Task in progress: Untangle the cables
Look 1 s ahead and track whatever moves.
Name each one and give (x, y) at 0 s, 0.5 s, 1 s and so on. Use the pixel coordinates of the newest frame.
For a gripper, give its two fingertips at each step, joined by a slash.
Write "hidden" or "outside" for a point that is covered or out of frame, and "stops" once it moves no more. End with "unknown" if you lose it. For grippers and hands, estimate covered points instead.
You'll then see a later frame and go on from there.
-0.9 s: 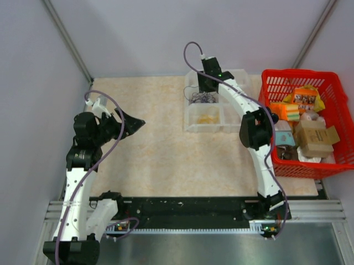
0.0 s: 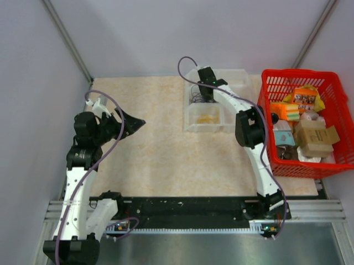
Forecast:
robot's right gripper: (207, 98)/(214, 96) (205, 82)/(220, 78) (209, 102)/(226, 98)

